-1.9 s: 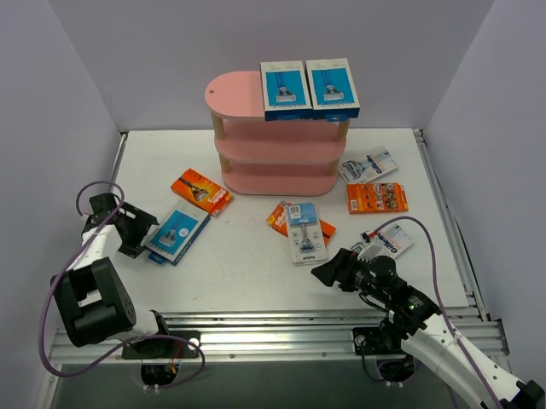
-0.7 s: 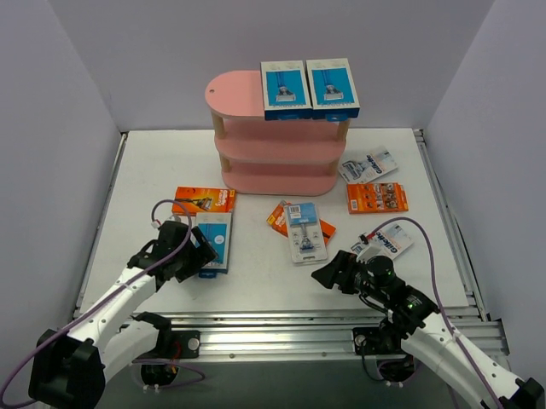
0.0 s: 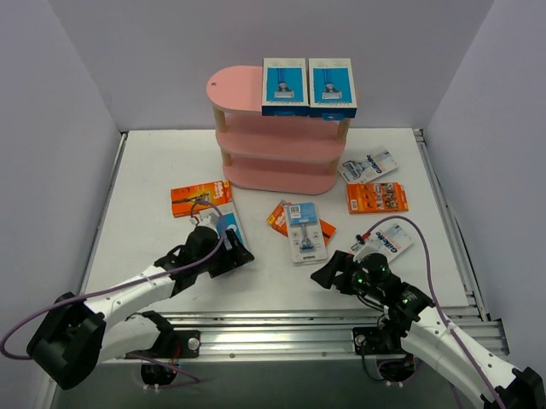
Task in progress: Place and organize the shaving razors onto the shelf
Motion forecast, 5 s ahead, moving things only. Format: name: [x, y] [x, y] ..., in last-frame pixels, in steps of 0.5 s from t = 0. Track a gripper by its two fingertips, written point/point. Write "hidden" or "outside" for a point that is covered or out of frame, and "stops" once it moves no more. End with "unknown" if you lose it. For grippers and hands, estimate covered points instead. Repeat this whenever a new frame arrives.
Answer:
robot's left gripper: [233, 265]/[253, 257] [243, 258]/[264, 252] [205, 215]/[230, 209] [174, 211]/[201, 203] [167, 209]/[193, 201] stops
robot's right gripper: [312, 276]/[330, 280] [310, 269]/[328, 273] [296, 265]/[311, 269] [263, 268]/[277, 270] [246, 263]/[257, 265] [240, 265]/[249, 267] [237, 264]/[245, 266] [236, 263]/[242, 265] [234, 262]/[240, 265] [234, 261]/[237, 263] [232, 255]/[234, 256]

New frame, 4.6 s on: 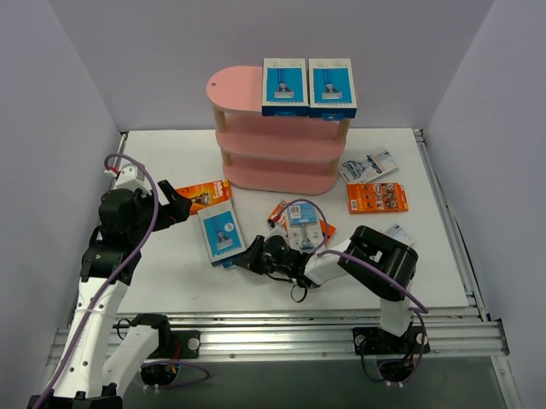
blue razor box with round sticker: [222, 233] [234, 231] [246, 230] [251, 230] [248, 232] [241, 236] [234, 237] [231, 239] [230, 241] stops
robot's left gripper: [164, 208]/[190, 200] [173, 210]/[198, 203] [208, 240]/[221, 225] [218, 265]/[223, 243] [217, 269]/[222, 246] [219, 270]/[223, 247] [219, 270]/[223, 248] [218, 269]/[222, 248] [216, 264]/[219, 249] [216, 261]/[218, 252] [216, 262]/[218, 253]
robot's right gripper: [234, 261]/[236, 262] [233, 249]/[235, 250] [252, 247]/[253, 248] [255, 251]/[257, 253] [251, 253]/[253, 254] [245, 260]/[246, 261] [236, 258]/[238, 259] [231, 262]/[232, 263] [233, 269]/[234, 271] [232, 268]/[234, 270] [234, 271]/[239, 277]

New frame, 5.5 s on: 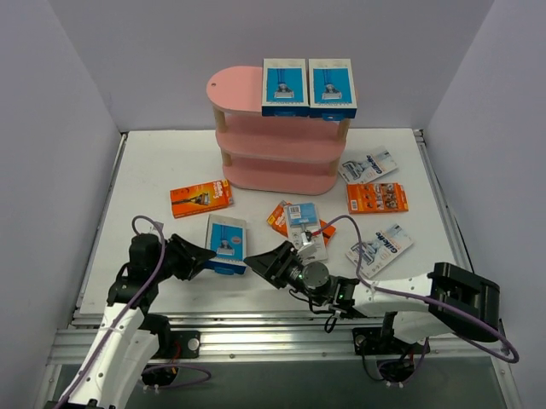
blue razor box with round sticker: [225, 244] [208, 204] [188, 139] [194, 67] [227, 65] [233, 72] [237, 78] [236, 79] [236, 79] stops
robot's left gripper: [210, 260]/[214, 252] [192, 234]/[199, 228] [164, 162]/[174, 156] [176, 91]/[184, 84] [208, 84]/[212, 76] [216, 86]/[219, 76] [219, 96]/[221, 86] [219, 96]/[221, 86] [220, 97]/[221, 87] [221, 99]/[222, 89] [224, 100]/[225, 90]
robot's right gripper: [245, 259]/[253, 266] [268, 257]/[277, 266] [282, 250]/[292, 258] [300, 243]/[312, 252] [305, 240]/[317, 250] stops

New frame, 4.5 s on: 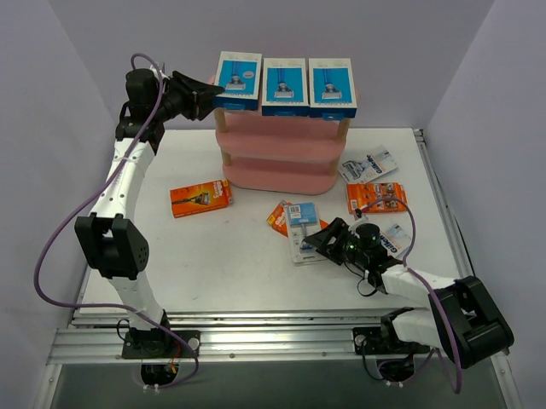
robot's left gripper: [221, 99]/[222, 89] [224, 100]/[225, 90] [224, 101]/[225, 90] [223, 103]/[225, 80] [223, 103]/[224, 80] [219, 106]/[224, 83] [217, 107]/[223, 84] [216, 110]/[223, 88] [216, 116]/[224, 94] [215, 115]/[223, 94] [220, 113]/[230, 92]

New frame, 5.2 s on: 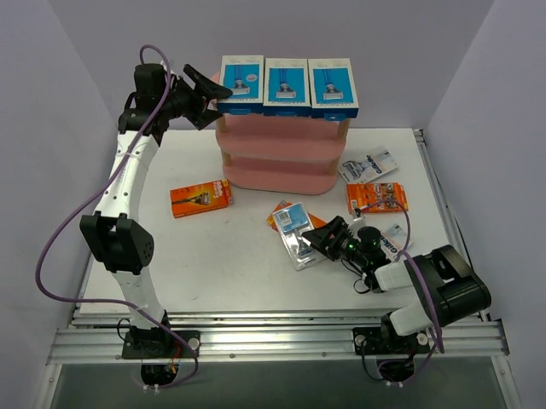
clear razor blister pack: [300, 236] [298, 239] [296, 244] [294, 251] stops
robot's left gripper: [221, 113]/[231, 92] [218, 114]/[228, 91] [200, 104]/[208, 81] [209, 107]/[219, 86] [213, 110]/[225, 90] [214, 115]/[226, 94] [219, 116]/[232, 96] [222, 116]/[236, 96] [222, 115]/[235, 96] [227, 110]/[236, 92] [225, 110]/[232, 91]

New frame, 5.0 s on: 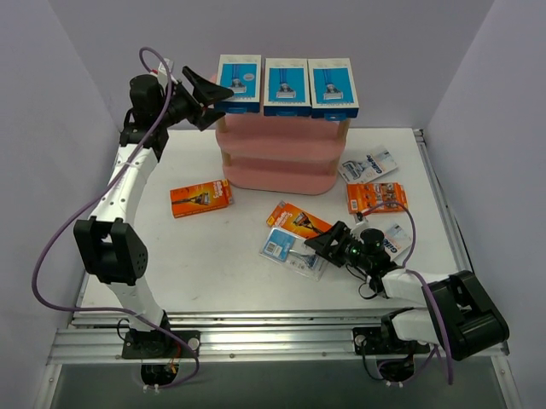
clear razor blister pack: [294, 254] [296, 258] [297, 259] [299, 259] [299, 259] [299, 259] [299, 259] [292, 256] [281, 252] [244, 246] [226, 243]
robot's left gripper: [224, 111]/[231, 91] [208, 114]/[213, 95] [171, 158]/[184, 143] [168, 202]/[186, 190] [173, 209]/[199, 205] [167, 211]/[194, 206] [165, 213]/[193, 208] [164, 214]/[192, 209] [162, 214]/[190, 209] stops
robot's right gripper: [307, 242]/[317, 251] [309, 243]/[320, 252] [312, 247]/[325, 256] [321, 240]/[337, 248] [319, 235]/[332, 237] [290, 264]/[306, 257] [293, 260]/[308, 251] [294, 262]/[306, 255] [280, 257]/[285, 254] [241, 245]/[246, 243] [228, 243]/[246, 239]

